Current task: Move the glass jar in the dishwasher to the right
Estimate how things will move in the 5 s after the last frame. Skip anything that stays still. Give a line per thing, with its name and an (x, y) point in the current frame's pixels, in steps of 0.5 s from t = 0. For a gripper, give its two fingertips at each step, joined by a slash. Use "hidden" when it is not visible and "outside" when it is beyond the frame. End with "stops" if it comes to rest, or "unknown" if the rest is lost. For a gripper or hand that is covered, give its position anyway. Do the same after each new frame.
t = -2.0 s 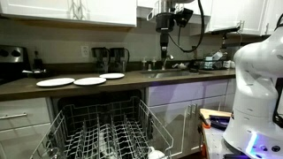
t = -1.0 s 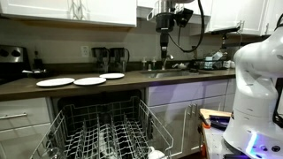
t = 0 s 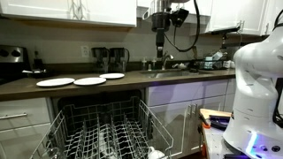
gripper: (160, 58)/(160, 57) (140, 58)/(141, 58) (120, 60)/(121, 61) (100, 66)/(100, 67) (92, 70)/(90, 72) (86, 81)/(82, 84) (68, 97)/(61, 104) (57, 105)/(48, 113) (53, 114)/(43, 124) (51, 121)/(40, 132) (52, 138)/(42, 151)

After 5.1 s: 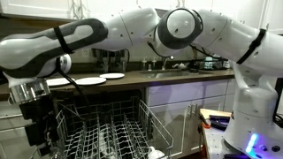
gripper: (56, 140)/(46, 153) (64, 146)/outside (71, 150)/outside (76, 148)/outside (66, 146)/outside (62, 147)/outside (60, 151)/outside (60, 152)/outside (59, 153)/outside (59, 155)/outside (60, 154)/outside

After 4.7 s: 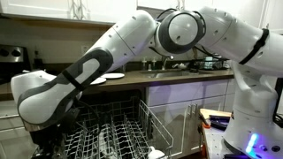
clear glass jar: (54, 155) (56, 155) (58, 154) (60, 152) (60, 149) (60, 145) (60, 140) (63, 140) (73, 141) (84, 141) (87, 142)
gripper: (60, 155)/outside (61, 152)/outside (62, 149)/outside (64, 148)/outside (64, 142)/(57, 157) (63, 135)/(56, 150) (63, 131)/(57, 147) (67, 132)/(60, 148) (75, 134)/(70, 151) (87, 133)/(82, 150) (89, 133)/(85, 149)

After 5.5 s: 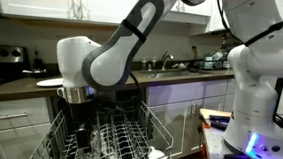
clear glass jar: (89, 143) (93, 144) (93, 144) (93, 145) (93, 147) (94, 149) (93, 151) (91, 153) (86, 155) stops
gripper: (92, 135)/(88, 151) (95, 135)/(91, 152) (97, 136)/(92, 152) (96, 136)/(91, 152) (97, 139)/(92, 156) (97, 142)/outside (96, 144)/outside (96, 144)/outside (93, 139)/(86, 157) (92, 136)/(85, 153) (92, 132)/(86, 149)

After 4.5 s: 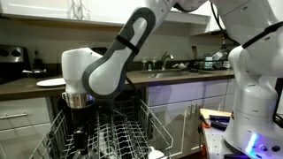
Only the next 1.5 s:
gripper: (92, 136)/(85, 153) (92, 131)/(86, 149) (94, 124)/(88, 140) (94, 122)/(88, 139)

